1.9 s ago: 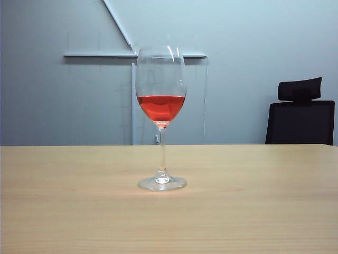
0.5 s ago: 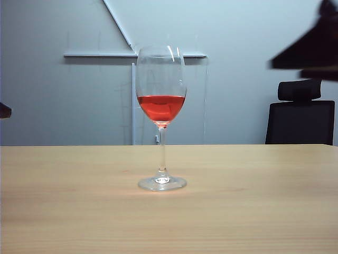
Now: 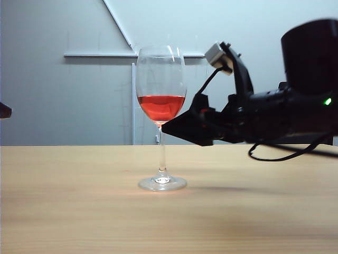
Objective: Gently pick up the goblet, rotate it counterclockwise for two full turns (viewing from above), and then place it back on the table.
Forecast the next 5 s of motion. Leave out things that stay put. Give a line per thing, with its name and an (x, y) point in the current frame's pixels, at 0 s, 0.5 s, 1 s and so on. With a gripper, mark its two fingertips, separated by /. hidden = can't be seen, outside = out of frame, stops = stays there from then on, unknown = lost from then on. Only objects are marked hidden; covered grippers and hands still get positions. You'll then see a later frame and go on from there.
goblet with red liquid: (162, 114) (162, 114) (159, 113) (157, 112) (164, 102) (161, 95) (143, 95) (147, 63) (172, 39) (189, 52) (197, 73)
robot's right gripper: (165, 129)/(191, 130) (140, 136)/(161, 137) (139, 137)/(150, 137) (143, 136)/(146, 136) (149, 118)/(151, 120) (153, 115)/(155, 116) (138, 119)/(141, 119) (142, 93)/(144, 93) (157, 59)/(160, 60) (173, 61)/(175, 64) (180, 92)/(183, 94)

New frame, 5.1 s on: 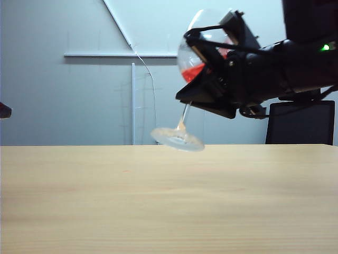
goblet with red liquid: (197, 76) (179, 76) (174, 78) (162, 68) (176, 62) (188, 79) (184, 96) (178, 106) (175, 112) (172, 114) (171, 114)
robot's left gripper: (12, 114)/(12, 114) (11, 108)/(11, 108) (10, 103)/(10, 103) (10, 104)/(10, 104) (10, 104)/(10, 104) (10, 103)/(10, 103) (10, 103)/(10, 103) (9, 99)/(9, 99) (9, 96)/(9, 96) (9, 96)/(9, 96) (5, 97)/(5, 97)
robot's right gripper: (179, 95)/(181, 97) (166, 96)/(169, 98) (165, 105)/(168, 105) (150, 96)/(153, 96) (161, 83)/(163, 84) (185, 98)/(187, 100) (167, 127)/(169, 127) (164, 133)/(167, 133) (163, 133)/(168, 133) (157, 135)/(171, 136) (178, 132)/(198, 132)

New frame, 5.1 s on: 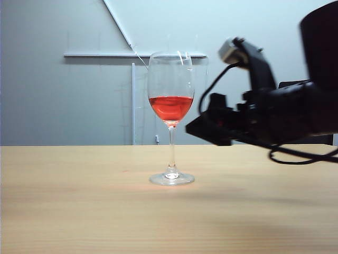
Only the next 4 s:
robot's right gripper: (187, 129)/(209, 130) (229, 54)/(233, 56) (253, 56)/(254, 56) (256, 72)/(257, 72) (263, 72)/(264, 72) (336, 46)/(337, 46) outside outside outside

